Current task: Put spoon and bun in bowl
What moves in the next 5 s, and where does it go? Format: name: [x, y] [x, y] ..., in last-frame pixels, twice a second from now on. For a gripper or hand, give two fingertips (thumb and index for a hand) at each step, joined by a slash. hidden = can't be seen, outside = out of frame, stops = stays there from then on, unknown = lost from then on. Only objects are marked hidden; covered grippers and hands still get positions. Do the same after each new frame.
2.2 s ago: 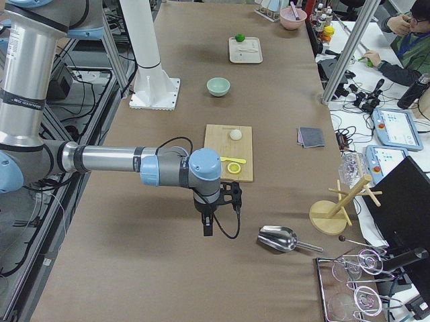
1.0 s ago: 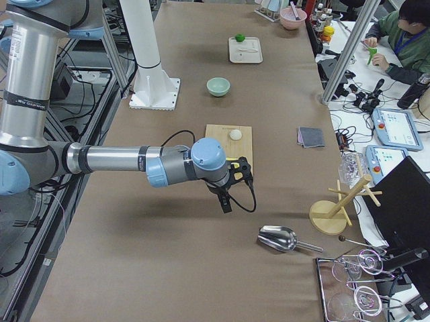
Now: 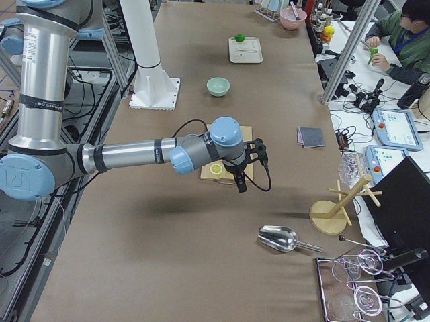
white spoon: [247, 50] [247, 50] [247, 50] [247, 50] [247, 50] [247, 50] [247, 50] [247, 53] [246, 57] [234, 66] [224, 73]
green-handled reacher tool: [353, 36] [355, 36] [356, 36] [358, 36] [360, 36] [365, 33] [371, 30] [385, 25] [398, 20] stops
hand on the left: [378, 42]/[374, 46] [375, 42]/[371, 48] [372, 42]/[368, 48] [370, 43]/[366, 48] [368, 43]/[364, 48] [371, 37]/[367, 43] [374, 32]/[370, 38] [388, 22]/[385, 27] [401, 14]/[399, 19] [395, 23]/[394, 27] [391, 31]/[390, 35]
hand on the right: [376, 54]/[371, 58] [376, 54]/[372, 58] [377, 54]/[372, 58] [377, 54]/[373, 58] [378, 54]/[374, 58] [379, 52]/[374, 56] [380, 50]/[375, 54] [382, 47]/[377, 49] [384, 44]/[379, 46] [381, 46]/[375, 47] [380, 48]/[373, 49]
robot's left gripper: outside/[251, 4] [255, 16]/[252, 20] [255, 32]/[252, 38] [255, 42]/[253, 47] [253, 46]/[251, 50] [252, 47]/[251, 50] [252, 48]/[252, 49] [254, 47]/[254, 48] [251, 57]/[251, 57] [240, 64]/[240, 65] [228, 74]/[228, 75]
robot's right gripper: [237, 167]/[243, 188] [246, 151]/[247, 169] [247, 141]/[247, 157] [247, 138]/[247, 154] stops

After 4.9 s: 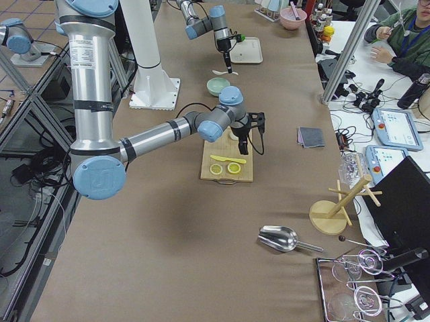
white spoon: [224, 73] [223, 75] [222, 77] [221, 79] [223, 85] stops
green-handled reacher tool: [400, 15] [399, 35] [398, 55] [398, 75] [393, 73] [392, 72] [390, 71] [388, 70] [391, 69] [394, 68] [398, 68]
hand on the left: [391, 30]/[390, 34] [393, 34]/[390, 40] [396, 37]/[391, 45] [398, 40]/[391, 51] [395, 41]/[389, 50] [394, 40]/[387, 47] [392, 27]/[387, 31] [388, 5]/[386, 4] [388, 19]/[384, 21] [389, 36]/[383, 41] [391, 39]/[386, 45]
hand on the right: [379, 48]/[372, 48] [384, 49]/[378, 51] [389, 51]/[384, 55] [394, 53]/[390, 58] [394, 54]/[388, 60] [393, 52]/[388, 57] [393, 51]/[387, 55] [392, 51]/[386, 55] [392, 52]/[387, 56] stops
robot's left gripper: [230, 73]/[230, 73] [222, 79]/[222, 80] [223, 80]/[223, 80] [227, 79]/[227, 79] [228, 79]/[228, 80] [230, 74]/[229, 77] [242, 60]/[239, 65] [253, 41]/[248, 49] [257, 26]/[251, 33] [251, 23]/[246, 30] [248, 18]/[243, 24]

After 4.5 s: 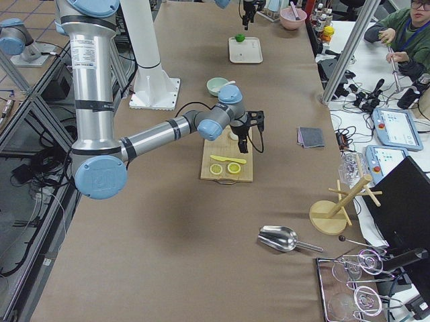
white bun: [235, 134] [235, 134] [235, 134] [235, 134] [235, 134] [235, 134] [235, 134] [236, 132] [238, 120] [230, 103] [222, 86]
green-handled reacher tool: [394, 68] [398, 68] [402, 68] [401, 68] [386, 66] [378, 66] [374, 68] [370, 68] stops
hand on the left: [389, 36]/[383, 41] [391, 39]/[386, 45] [393, 42]/[390, 50] [394, 44]/[391, 52] [390, 40]/[386, 49] [388, 40]/[382, 49] [387, 42]/[380, 50] [386, 43]/[379, 51] [385, 43]/[378, 51] [383, 42]/[378, 50] [382, 42]/[377, 50]
hand on the right: [392, 53]/[387, 57] [395, 53]/[389, 57] [397, 54]/[392, 58] [397, 55]/[391, 58] [387, 55]/[381, 58] [382, 57]/[375, 60] [379, 59]/[372, 61] [376, 60]/[369, 63] [375, 60]/[369, 63] stops
robot's left gripper: [251, 23]/[246, 30] [248, 18]/[243, 24] [244, 14]/[240, 20] stops
robot's right gripper: [246, 136]/[246, 152] [245, 136]/[245, 151] [244, 132]/[244, 148] [242, 130]/[241, 144] [237, 120]/[236, 132] [235, 125]/[234, 135] [234, 128]/[234, 137] [235, 131]/[234, 134] [237, 117]/[237, 119] [228, 89]/[228, 90] [219, 78]/[219, 79]

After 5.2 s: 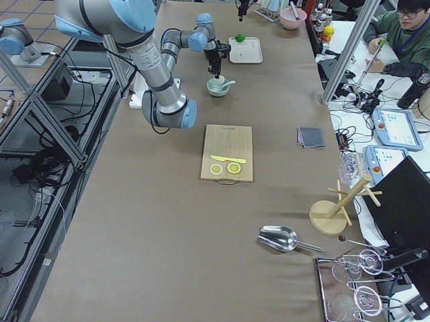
white bun: [219, 80] [218, 83] [217, 86] stops
robot's left gripper: [244, 15]/[240, 21] [244, 15]/[240, 21] [242, 16]/[239, 21] [239, 6]/[237, 11] outside outside stops
robot's right gripper: [218, 78]/[217, 79] [217, 76]/[215, 80] [221, 69]/[218, 79] [235, 88]/[235, 99] [246, 116]/[250, 129] [237, 156]/[242, 175] [212, 196]/[215, 220] [198, 210]/[199, 236] stops

